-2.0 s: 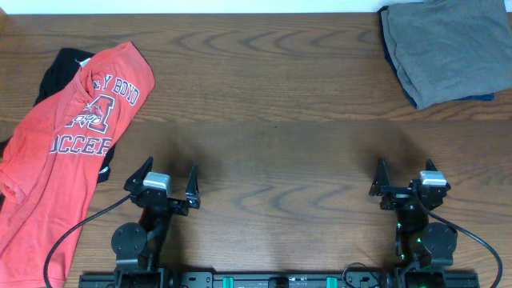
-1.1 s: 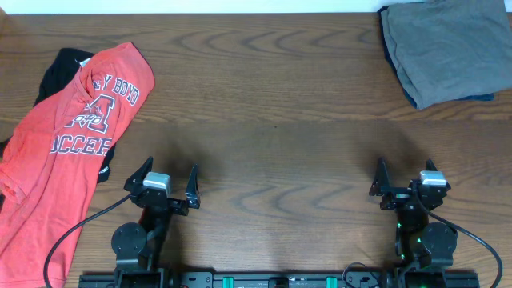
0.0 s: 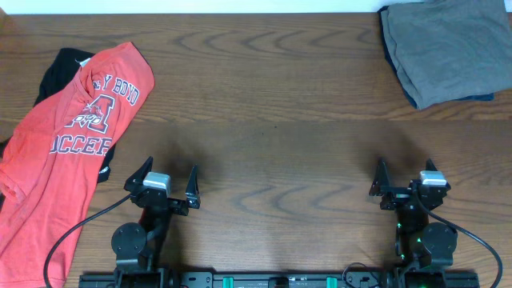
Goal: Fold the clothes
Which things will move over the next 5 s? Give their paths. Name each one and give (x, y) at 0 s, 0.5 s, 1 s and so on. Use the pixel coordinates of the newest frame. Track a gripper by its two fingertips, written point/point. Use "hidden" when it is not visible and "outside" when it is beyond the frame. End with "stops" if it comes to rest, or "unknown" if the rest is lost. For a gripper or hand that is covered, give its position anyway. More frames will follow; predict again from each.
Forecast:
robot's left gripper: (153, 157)/(195, 166) (153, 157)/(195, 166) (153, 157)/(195, 166) (153, 157)/(195, 165) (148, 149)/(191, 157) (143, 114)/(187, 119) (129, 80)/(170, 81) (31, 118)/(68, 99) outside/(24, 143) outside/(17, 159) outside/(4, 164)
robot's right gripper: (381, 159)/(425, 160) (381, 159)/(425, 160) (381, 159)/(425, 160) (384, 158)/(429, 160) (381, 151)/(429, 147) (377, 107)/(424, 100) (344, 83)/(376, 78) (329, 93)/(357, 88) (305, 102)/(333, 93) (304, 103)/(328, 95) (305, 98)/(326, 90)

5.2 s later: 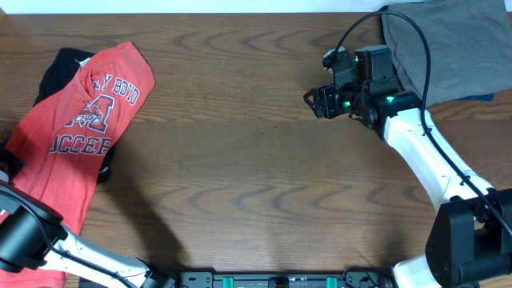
red soccer T-shirt: (64, 162) (70, 156) (101, 145) (196, 132) (222, 128) (222, 128) (238, 90) (238, 86) (211, 133) (185, 179) (180, 187)
robot's left gripper: (3, 165)/(3, 164) (11, 84)/(12, 83) (144, 18)/(145, 18) outside outside outside outside (83, 21)/(85, 21) (45, 89)/(47, 89) (96, 48)/(98, 48) (98, 44)/(99, 44)
robot's right gripper: (305, 97)/(326, 89) (307, 94)/(325, 88) (354, 82)/(372, 82) (369, 92)/(389, 95) (307, 116)/(327, 109) (245, 133)/(257, 130) (289, 119)/(289, 119) (355, 101)/(355, 101) (387, 128)/(387, 128) (328, 123)/(344, 117) (241, 175)/(257, 159)

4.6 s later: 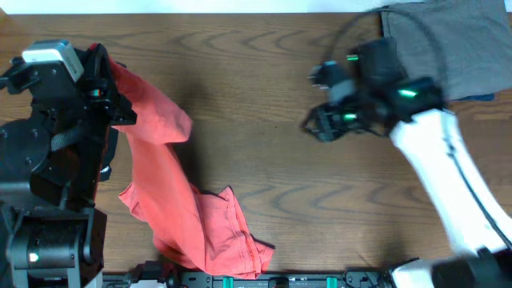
red soccer T-shirt: (180, 188) (180, 187) (178, 186) (177, 185) (181, 183) (203, 162) (231, 147) (245, 160) (258, 153) (270, 146) (272, 134)
robot's left gripper: (99, 46)/(100, 46) (98, 43)/(99, 43) (105, 42)/(106, 41) (96, 42)/(97, 42) (95, 43)/(96, 43) (92, 38)/(93, 38) (58, 54)/(60, 54) outside outside (91, 16)/(92, 16) (153, 5)/(154, 5)
robot's right gripper: (299, 128)/(315, 120) (235, 194)/(252, 170) (219, 199)/(227, 164) (224, 203)/(227, 178) (222, 194)/(222, 194) (277, 105)/(277, 105) (387, 71)/(387, 71) (477, 112)/(477, 112) (489, 108)/(489, 108) (418, 56)/(418, 56) (368, 33)/(368, 33)

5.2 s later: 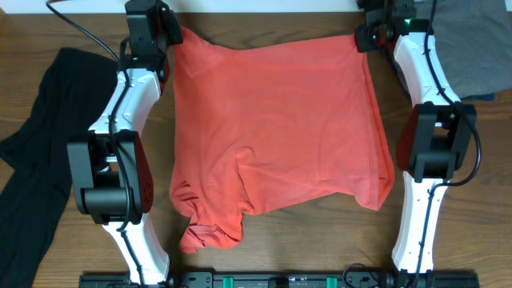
red soccer T-shirt: (272, 128) (272, 129) (271, 135) (270, 142) (269, 150) (269, 150) (269, 150) (269, 150) (271, 148) (273, 143) (273, 138)
robot's left gripper: (159, 12)/(160, 12) (160, 10)/(160, 10) (160, 54)/(161, 53) (166, 109)/(167, 109) (155, 130)/(184, 127) (148, 156)/(181, 146) (173, 210)/(197, 198) (185, 243)/(196, 236) (194, 233)/(195, 233) (182, 172)/(183, 172) (156, 167)/(157, 167)
robot's right gripper: (360, 35)/(360, 35) (362, 39)/(362, 39) (361, 77)/(361, 77) (372, 96)/(374, 96) (367, 104)/(382, 104) (392, 108)/(422, 109) (377, 151)/(401, 158) (373, 152)/(395, 158) (366, 162)/(386, 168) (344, 197)/(359, 201) (349, 207)/(369, 212)

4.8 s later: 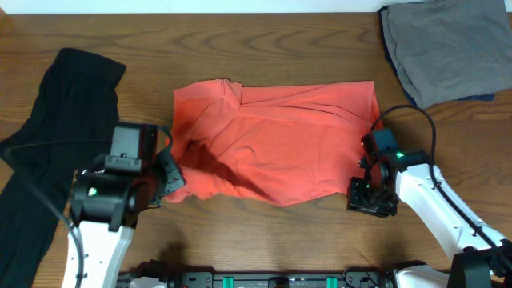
red soccer T-shirt: (274, 140) (273, 136) (273, 138) (276, 145) (269, 137) (262, 129) (261, 128) (260, 127) (260, 127) (279, 130) (275, 129)
robot's left gripper: (165, 170)/(166, 170) (147, 166)/(148, 166) (139, 168)/(140, 167) (136, 170)/(137, 170) (136, 129)/(137, 129) (151, 73)/(152, 73) (161, 85)/(188, 76) (137, 95)/(176, 87) (132, 99)/(171, 92) (133, 103)/(172, 96) (133, 107)/(172, 101)
robot's right gripper: (349, 207)/(364, 211) (351, 209)/(373, 215) (353, 205)/(368, 209) (369, 220)/(369, 220) (370, 163)/(370, 163) (377, 115)/(377, 115) (359, 118)/(383, 124) (357, 131)/(383, 136) (366, 138)/(374, 139) (390, 147)/(390, 147) (348, 116)/(348, 116)

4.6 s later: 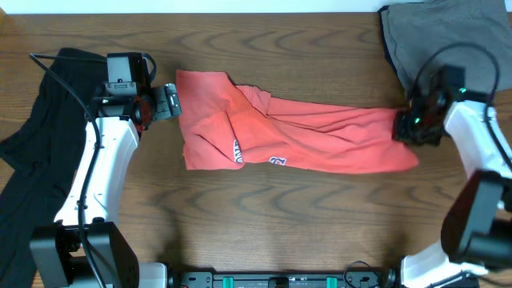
red soccer T-shirt: (283, 130) (273, 129) (263, 127) (258, 126) (259, 126) (264, 128) (256, 129) (276, 130) (288, 129) stops
robot's left gripper: (133, 104)/(172, 98) (134, 107)/(172, 101) (136, 107)/(175, 101) (163, 122)/(197, 118) (192, 136)/(219, 131) (212, 138)/(213, 138) (201, 128)/(202, 128) (259, 116)/(260, 116) (305, 128)/(311, 132) (288, 108)/(318, 127) (209, 71)/(250, 80)
robot's right gripper: (395, 135)/(395, 135) (331, 115)/(331, 115) (282, 127)/(286, 126) (273, 112)/(305, 96) (315, 99)/(348, 91) (325, 105)/(334, 103) (317, 132)/(317, 132) (313, 137)/(313, 137) (313, 137)/(313, 137) (323, 123)/(332, 125) (302, 115)/(320, 112)

